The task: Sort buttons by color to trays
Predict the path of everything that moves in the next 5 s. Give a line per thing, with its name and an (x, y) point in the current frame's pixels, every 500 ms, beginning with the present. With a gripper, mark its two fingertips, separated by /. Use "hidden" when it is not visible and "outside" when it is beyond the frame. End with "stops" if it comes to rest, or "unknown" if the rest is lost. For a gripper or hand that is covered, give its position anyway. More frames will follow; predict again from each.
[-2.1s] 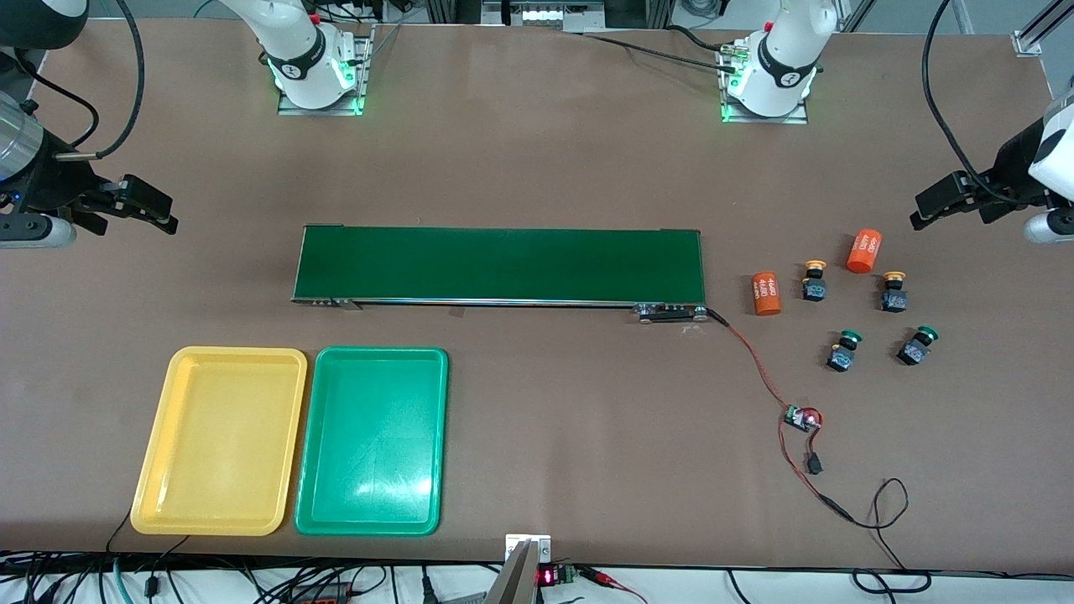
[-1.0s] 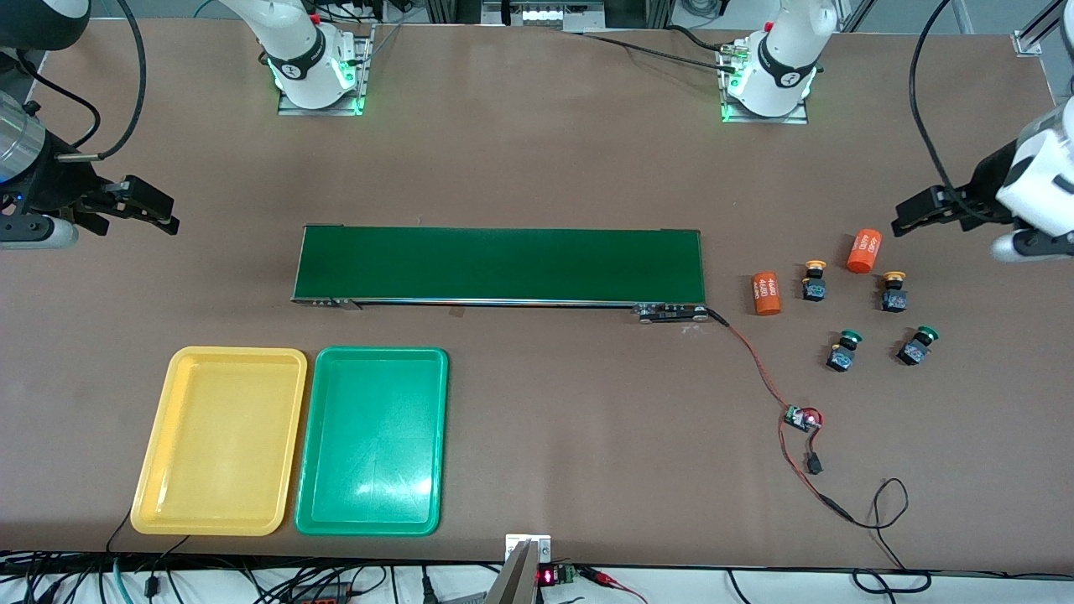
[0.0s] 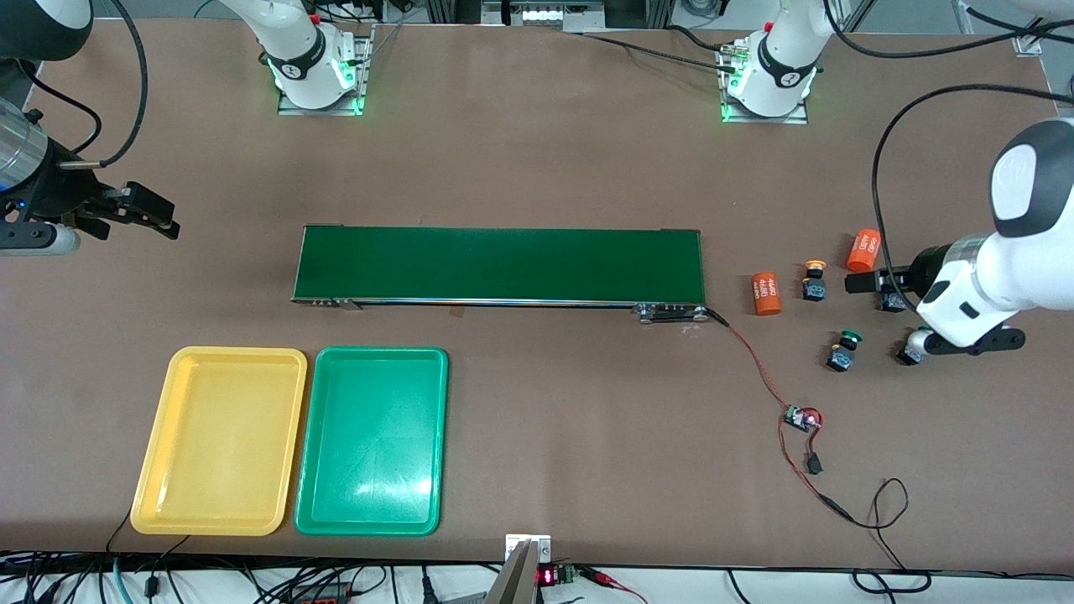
orange cylinder: (767, 294) (767, 294) (767, 294) (767, 294) (767, 294) (766, 294) (766, 293) (762, 291) (729, 283) (686, 268) (672, 267)
robot's left gripper: (848, 284)/(903, 280) (832, 317)/(883, 312) (785, 309)/(831, 306) (763, 281)/(808, 282) (748, 280)/(791, 281) (745, 291)/(786, 291) (751, 295)/(783, 294) (754, 296)/(777, 298) (719, 272)/(737, 289) (684, 249)/(690, 273) (683, 248)/(682, 272)

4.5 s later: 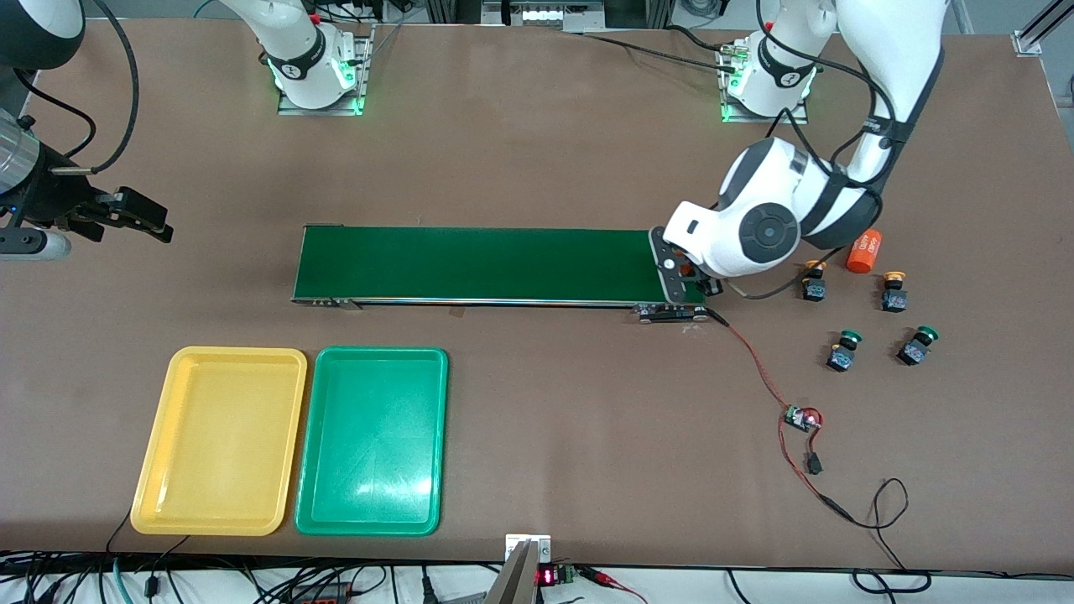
orange cylinder: (686, 268) (673, 267) (659, 265) (653, 265) (646, 265) (637, 265) (627, 265) (616, 265) (606, 264) (595, 263) (586, 263)
robot's left gripper: (684, 249)/(690, 273) (683, 248)/(682, 272) (662, 250)/(660, 287) (699, 260)/(696, 309) (743, 290)/(749, 341) (778, 314)/(792, 362) (822, 350)/(851, 394) (828, 363)/(869, 389) (824, 355)/(864, 376) (824, 347)/(861, 366) (831, 351)/(848, 359)

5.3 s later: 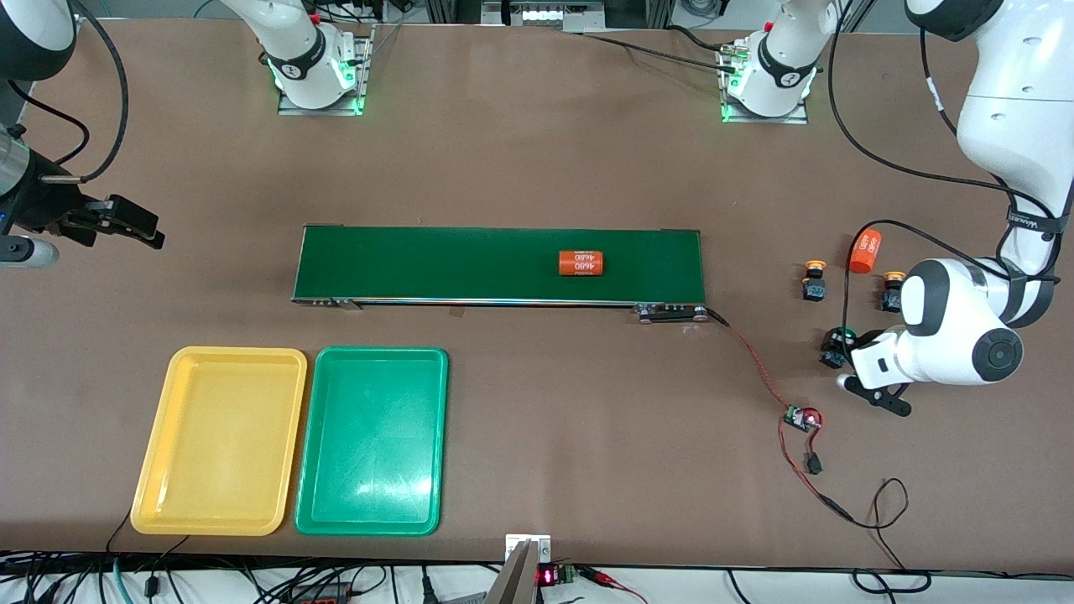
orange cylinder: (581, 263) (570, 263) (560, 263) (548, 262) (537, 262) (525, 262) (515, 262) (502, 262) (492, 262) (480, 262) (469, 262)
green push button: (837, 347) (763, 314) (706, 275) (650, 264) (654, 262) (646, 262) (635, 262) (623, 262) (613, 262) (601, 262) (590, 262)
robot's left gripper: (824, 347)/(841, 355) (752, 314)/(770, 322) (694, 278)/(714, 284) (648, 263)/(668, 267) (645, 264)/(681, 270) (693, 291)/(738, 294) (764, 309)/(808, 307) (796, 294)/(837, 295) (791, 287)/(830, 287) (793, 283)/(825, 283) (793, 283)/(811, 283)
robot's right gripper: (95, 241)/(158, 243) (95, 241)/(158, 243) (106, 247)/(167, 250) (112, 250)/(173, 253) (121, 235)/(181, 237) (122, 217)/(184, 216) (140, 188)/(198, 188) (210, 191)/(266, 188) (271, 211)/(324, 207) (313, 225)/(363, 225) (321, 224)/(372, 223)

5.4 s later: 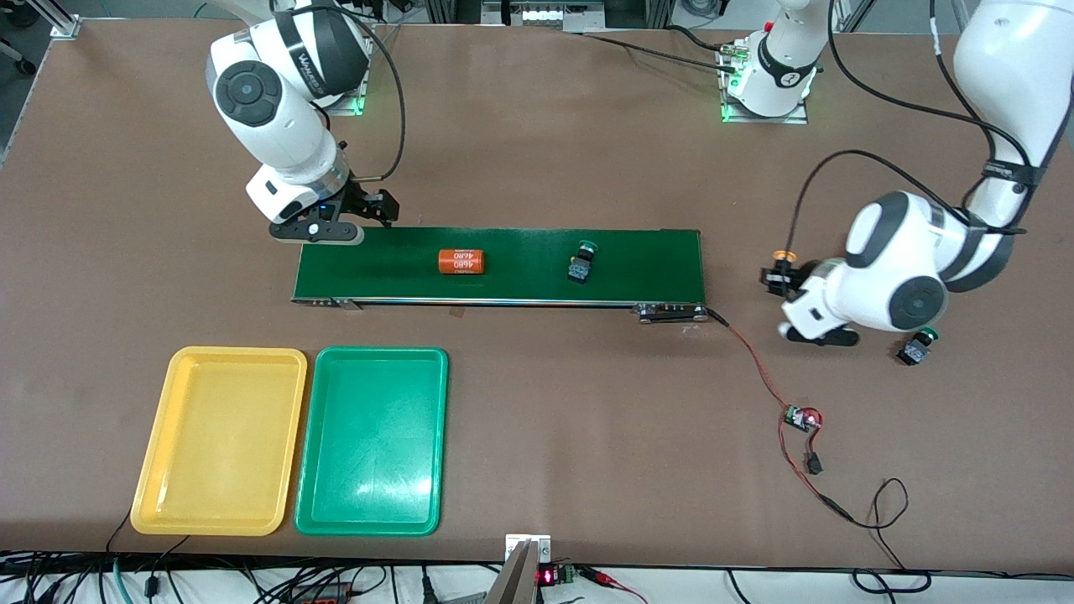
orange cylinder: (460, 262) (450, 262) (440, 261) (429, 261) (418, 260) (407, 260) (401, 260) (379, 260) (373, 260) (361, 260) (351, 260)
green push button: (581, 262) (571, 262) (560, 262) (550, 262) (539, 262) (527, 262) (516, 262) (505, 261) (494, 260) (483, 260) (475, 259)
yellow push button: (782, 272) hidden hidden hidden (664, 275) (653, 275) (642, 275) (631, 275) (620, 275) (609, 275) (598, 275)
green push button: (916, 346) (916, 346) (916, 346) (916, 346) (916, 346) hidden (916, 346) (916, 346) (917, 346) (918, 347) (888, 338)
robot's left gripper: (770, 275)/(791, 277) (686, 258)/(707, 263) (659, 267)/(680, 270) (657, 278)/(693, 283) (742, 314)/(789, 310) (874, 352)/(921, 342) (892, 349)/(936, 366) (892, 345)/(929, 373) (895, 339)/(929, 368) (902, 348)/(929, 371) (902, 356)/(917, 371)
robot's right gripper: (335, 224)/(385, 226) (339, 224)/(389, 227) (339, 225)/(389, 228) (339, 226)/(389, 228) (344, 237)/(394, 238) (346, 238)/(395, 238) (399, 253)/(447, 251) (410, 261)/(457, 263) (417, 257)/(461, 263) (423, 251)/(467, 260) (431, 245)/(474, 256)

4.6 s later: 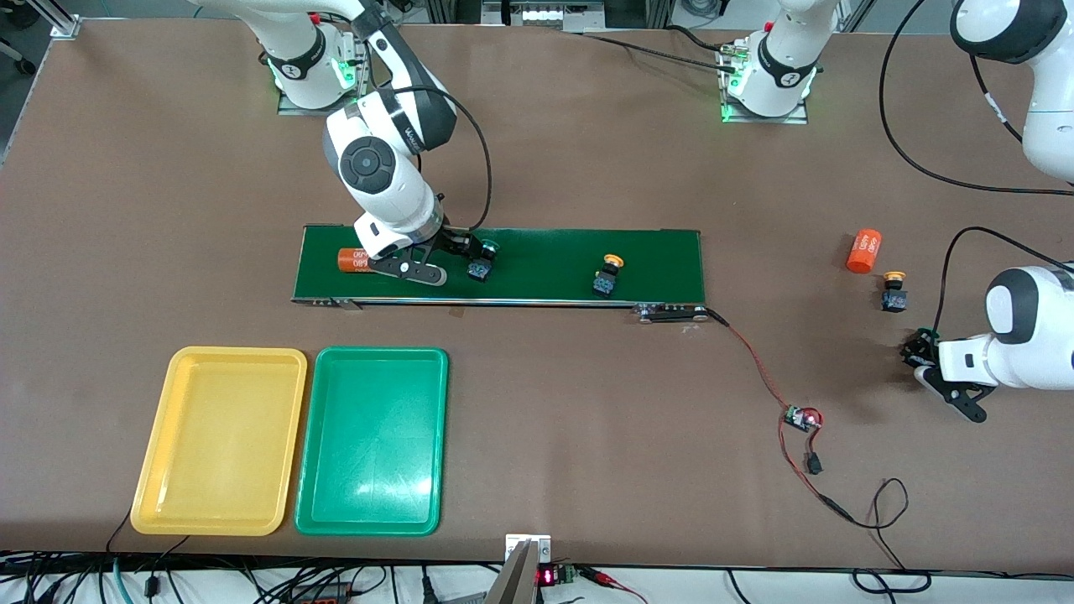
orange cylinder: (359, 260) (350, 260) (340, 260) (331, 259) hidden hidden hidden (276, 261) (252, 267) hidden hidden
green push button: (482, 260) (474, 259) (466, 258) (458, 262) (407, 289) (362, 355) (348, 403) (355, 417) stops
yellow push button: (607, 275) (597, 275) (587, 275) (576, 275) (566, 275) (556, 275) (546, 275) (535, 275) (525, 273) (515, 273) (505, 273)
green push button: (918, 347) (883, 336) (846, 324) (766, 300) (686, 267) (656, 261) (651, 263) hidden (632, 265) (623, 265) (613, 265)
robot's left gripper: (904, 350)/(927, 370) (895, 353)/(909, 367) (832, 336)/(848, 348) (749, 314)/(767, 321) (674, 279)/(694, 284) (643, 269)/(663, 274) (641, 279)/(660, 284) (640, 284)/(683, 292) (741, 314)/(790, 311) (831, 300)/(876, 301) (856, 264)/(897, 275)
robot's right gripper: (425, 250)/(468, 259) (432, 245)/(474, 255) (436, 252)/(478, 262) (446, 262)/(469, 267) (405, 289)/(426, 292) (331, 375)/(354, 372) (335, 420)/(356, 418) (323, 425)/(360, 420) (312, 384)/(363, 382) (275, 292)/(329, 291) (313, 228)/(364, 236)

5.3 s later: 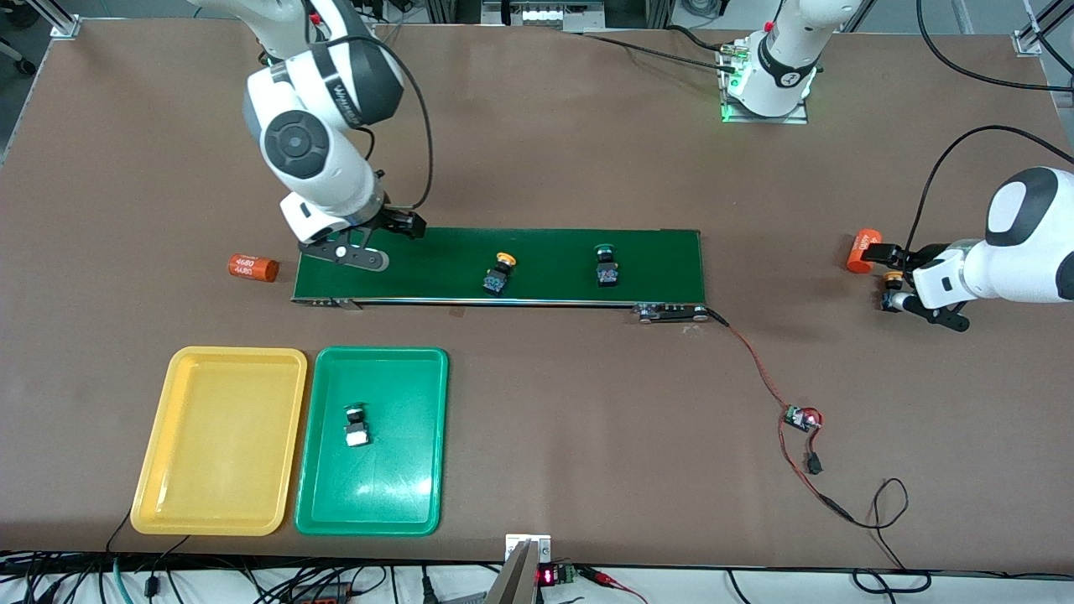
yellow push button: (498, 273) (488, 273) (479, 273) (468, 273) (459, 273) (450, 272) (441, 272) (430, 275) (384, 291) (286, 335) (218, 388)
green push button: (606, 265) (597, 265) (587, 265) (577, 265) (568, 265) (558, 265) (548, 264) (539, 263) (530, 263) (521, 263) (515, 263)
orange cylinder: (863, 250) (863, 250) (863, 250) (863, 250) (863, 250) (863, 252) (863, 259) (832, 277) (756, 287) (683, 271) (676, 263)
robot's left gripper: (865, 256)/(903, 271) (862, 244)/(899, 259) (854, 247)/(890, 263) (851, 240)/(886, 255) (848, 240)/(883, 255) (848, 239)/(879, 254) (856, 247)/(872, 260) (844, 272)/(860, 290) (753, 280)/(760, 304) (689, 256)/(687, 280) (666, 244)/(664, 268)
robot's right gripper: (362, 224)/(411, 235) (379, 232)/(424, 248) (393, 234)/(437, 250) (397, 244)/(440, 259) (400, 251)/(443, 267) (404, 264)/(446, 280) (409, 274)/(450, 290) (420, 289)/(440, 296) (390, 300)/(409, 307) (263, 358)/(285, 358) (210, 422)/(232, 419)

